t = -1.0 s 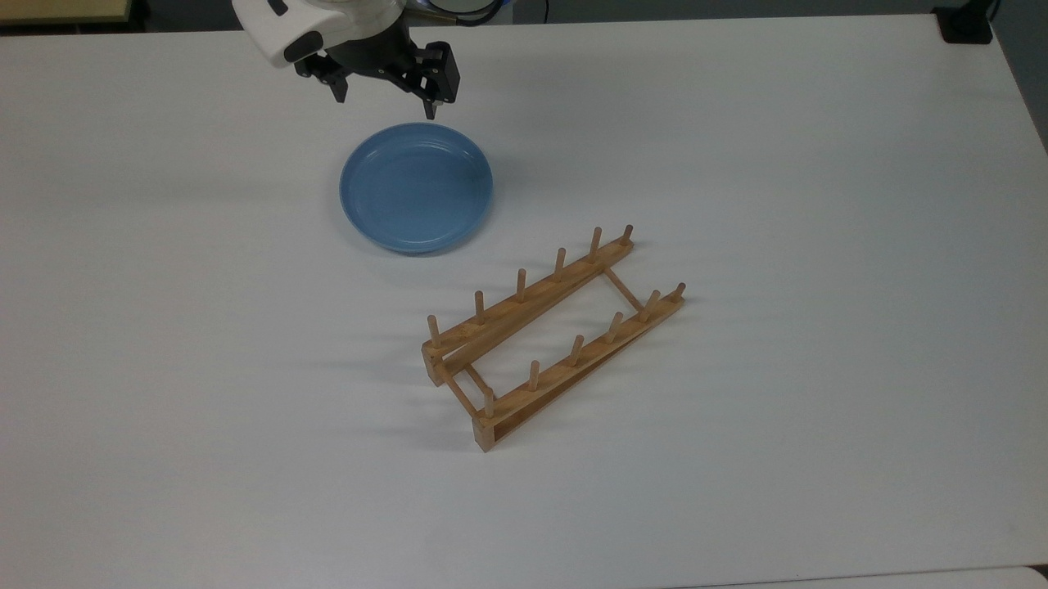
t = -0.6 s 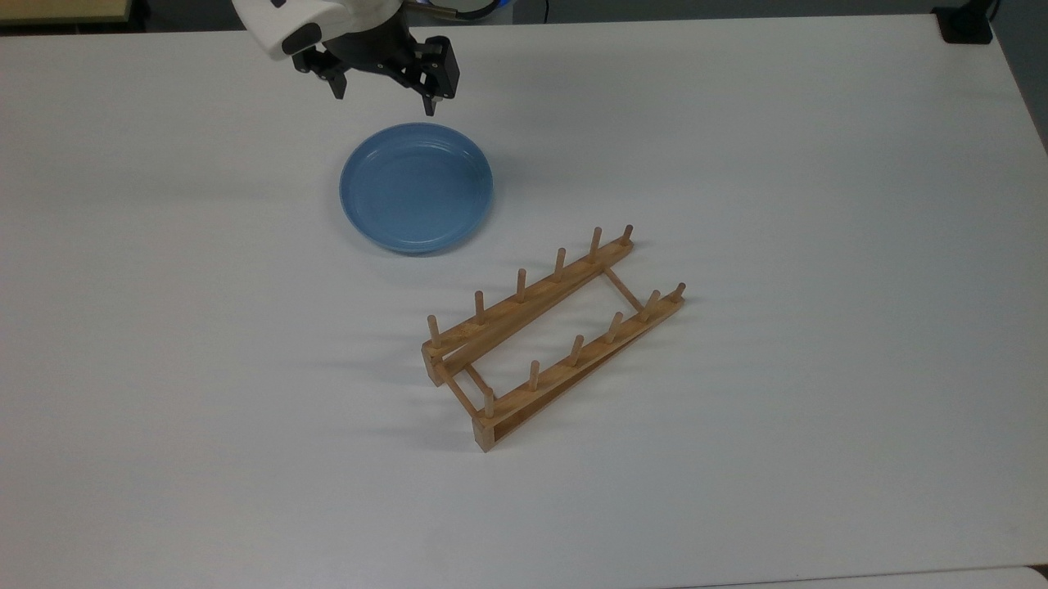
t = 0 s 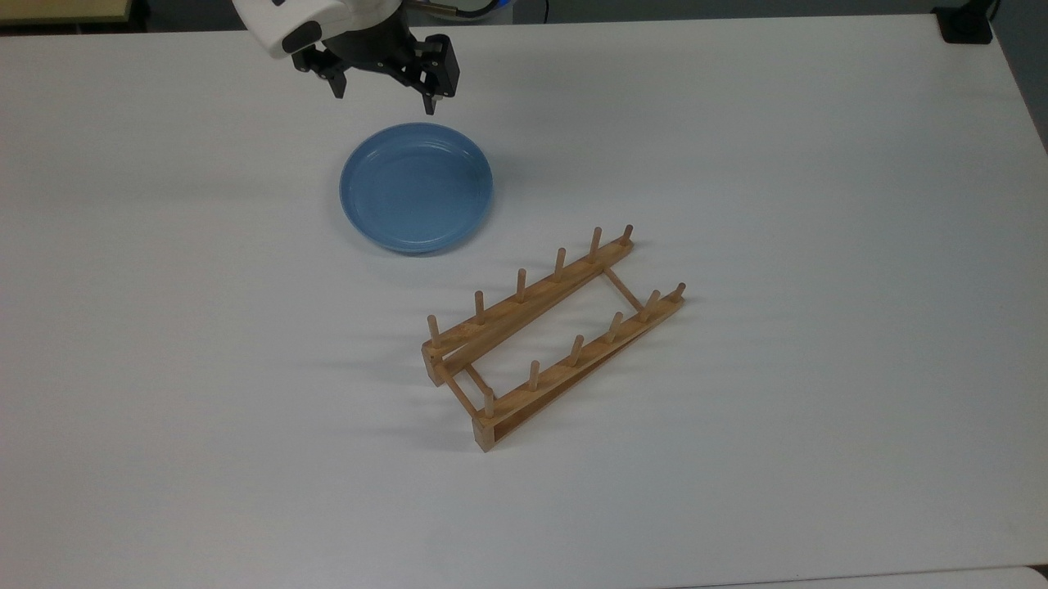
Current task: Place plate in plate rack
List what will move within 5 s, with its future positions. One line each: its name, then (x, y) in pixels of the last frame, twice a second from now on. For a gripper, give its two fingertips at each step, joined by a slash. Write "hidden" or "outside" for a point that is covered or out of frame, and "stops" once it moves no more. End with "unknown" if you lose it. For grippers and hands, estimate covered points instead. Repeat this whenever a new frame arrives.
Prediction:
blue plate: (416, 188) (416, 188) (416, 188) (416, 188) (416, 188) (416, 188) (421, 187) (427, 195) (431, 208) (431, 192) (403, 239)
gripper: (346, 90)/(429, 106) (345, 93)/(429, 103) (338, 119)/(423, 129) (340, 163)/(420, 159) (324, 197)/(393, 181) (332, 221)/(383, 206) (352, 223)/(375, 215) (358, 220)/(368, 217) (351, 214)/(355, 212) (336, 183)/(341, 182) (295, 196)/(301, 196)

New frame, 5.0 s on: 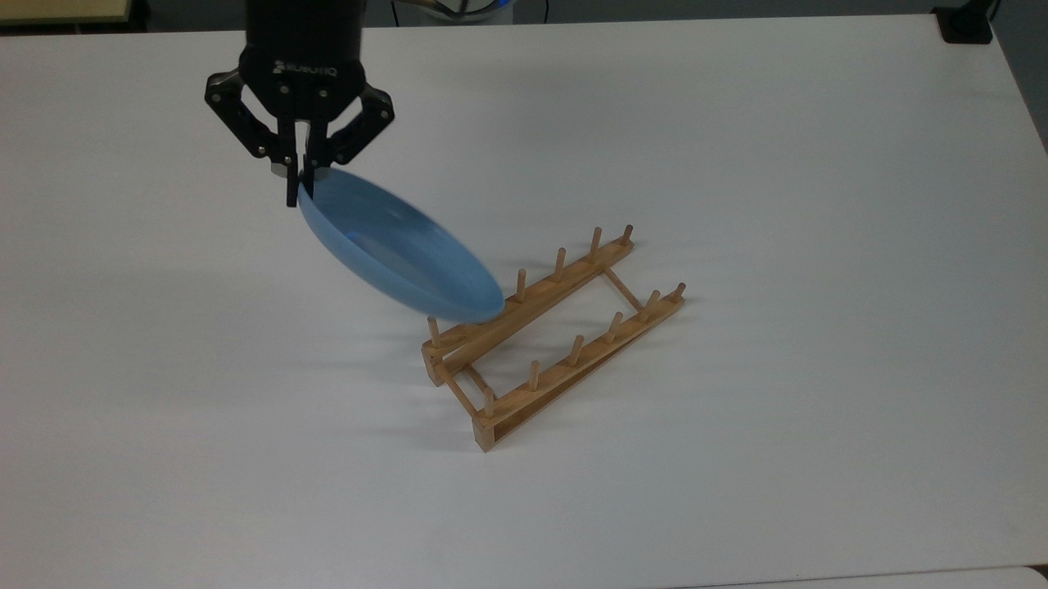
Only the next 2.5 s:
blue plate: (399, 244) (405, 292) (446, 308) (471, 322) stops
gripper: (295, 199)/(301, 200) (312, 218)/(318, 221) (366, 243)/(372, 245) (400, 271)/(406, 273) (380, 260)/(445, 286) (426, 199)/(515, 228)

